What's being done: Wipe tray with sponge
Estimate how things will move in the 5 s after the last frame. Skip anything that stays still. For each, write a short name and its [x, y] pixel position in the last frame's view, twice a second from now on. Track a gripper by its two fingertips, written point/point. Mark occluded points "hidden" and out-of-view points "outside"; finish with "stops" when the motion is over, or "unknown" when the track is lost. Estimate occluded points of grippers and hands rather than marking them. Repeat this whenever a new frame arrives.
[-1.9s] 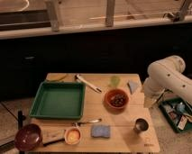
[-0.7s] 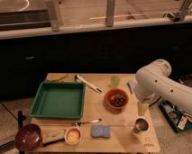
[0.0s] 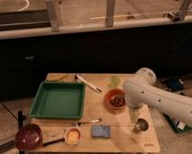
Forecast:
blue sponge: [101, 131] [101, 131] [101, 131] [101, 131] [101, 131] [101, 131] [101, 131] [98, 130] [97, 130] [97, 128] [97, 124]
robot's right gripper: [134, 122]/[127, 100] [126, 129]/[119, 106] [122, 132]/[115, 110] [118, 134]/[111, 112] [114, 135]/[109, 114] [112, 137]/[107, 116] [110, 138]/[105, 118] [109, 137]/[105, 120] [108, 132]/[106, 124] [108, 126]/[107, 124] [108, 123]/[107, 120]

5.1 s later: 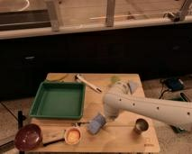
blue sponge: [97, 124] [95, 121] [93, 118] [91, 115] [89, 113] [89, 111] [88, 111] [87, 111] [86, 110] stops
robot's right gripper: [108, 123]/[107, 119] [106, 118]/[106, 116] [103, 114]/[103, 112] [101, 111]/[100, 109] [98, 109]/[97, 107] [96, 106]/[95, 104] [94, 104]/[93, 102] [92, 103]/[91, 101] [90, 102]/[89, 100] [88, 102]/[87, 100] [85, 101]/[84, 99]

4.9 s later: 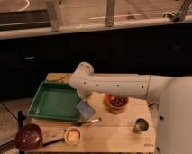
blue sponge: [85, 109] [85, 108] [92, 108] [90, 114] [89, 117] [89, 114] stops
robot's right gripper: [85, 101]/[84, 99] [82, 101]/[81, 100] [79, 102]/[78, 100] [79, 102]/[76, 98] [92, 105]/[82, 92] [94, 111]/[83, 96] [93, 117]/[85, 100] [96, 120]/[90, 101] [96, 122]/[91, 104] [95, 119]/[92, 109] [93, 114]/[93, 113]

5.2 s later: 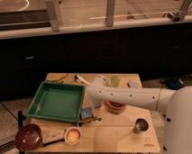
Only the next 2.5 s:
blue sponge: [89, 113] [91, 110] [89, 107] [82, 103] [78, 102] [76, 101]
robot's right gripper: [93, 112]/[93, 111] [97, 108]/[96, 107] [96, 106]/[96, 104] [87, 100]/[86, 99] [81, 97]/[80, 96] [80, 97]/[79, 96]

